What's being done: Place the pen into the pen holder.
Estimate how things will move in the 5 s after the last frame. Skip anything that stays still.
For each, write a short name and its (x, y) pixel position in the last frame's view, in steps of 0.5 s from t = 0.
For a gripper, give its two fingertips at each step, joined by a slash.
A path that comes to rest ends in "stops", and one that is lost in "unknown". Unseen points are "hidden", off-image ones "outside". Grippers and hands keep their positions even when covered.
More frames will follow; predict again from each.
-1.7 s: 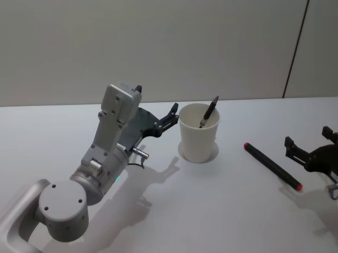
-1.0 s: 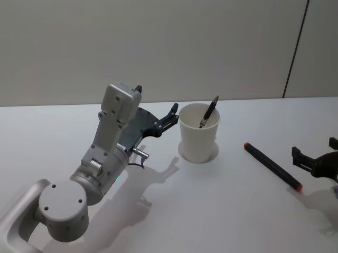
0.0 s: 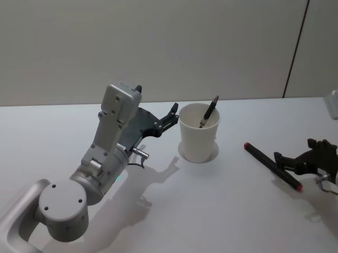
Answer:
robot's right gripper: (275, 154)/(307, 141) (266, 161)/(296, 146) (259, 164)/(288, 150) (256, 165)/(285, 151) (254, 165)/(283, 151) (252, 166)/(281, 153) (253, 166)/(277, 155) (254, 166)/(275, 157) (259, 164)/(279, 157) (269, 161)/(287, 156) (271, 162)/(285, 158)

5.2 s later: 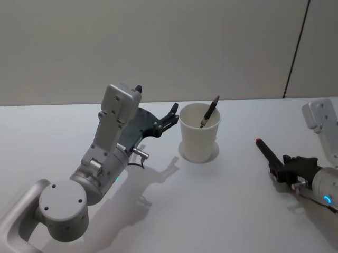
black marker pen with red ends: (278, 167) (278, 167) (277, 159) (273, 137) (269, 109) (257, 74) (226, 60) (207, 65) (204, 71) (202, 73) (196, 77)
robot's right gripper: (272, 162)/(283, 159) (274, 161)/(280, 159) (272, 155)/(277, 153) (269, 134)/(275, 132) (266, 105)/(272, 103) (253, 75)/(260, 72) (221, 59)/(228, 55) (203, 68)/(210, 64) (201, 71)/(208, 68) (199, 73)/(205, 69) (192, 78)/(198, 74)

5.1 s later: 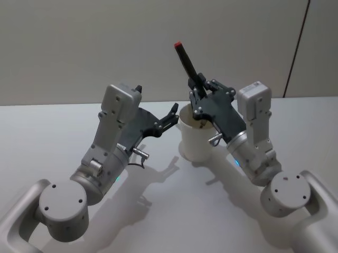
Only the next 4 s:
black marker pen with red ends: (194, 78) (191, 96) (190, 118) stops
robot's right gripper: (191, 78)/(197, 75) (184, 82)/(193, 77) (175, 87)/(199, 74) (175, 84)/(208, 68) (208, 70)/(243, 58) (222, 73)/(257, 63) (246, 97)/(281, 86) (260, 116)/(295, 105) (260, 117)/(296, 106)

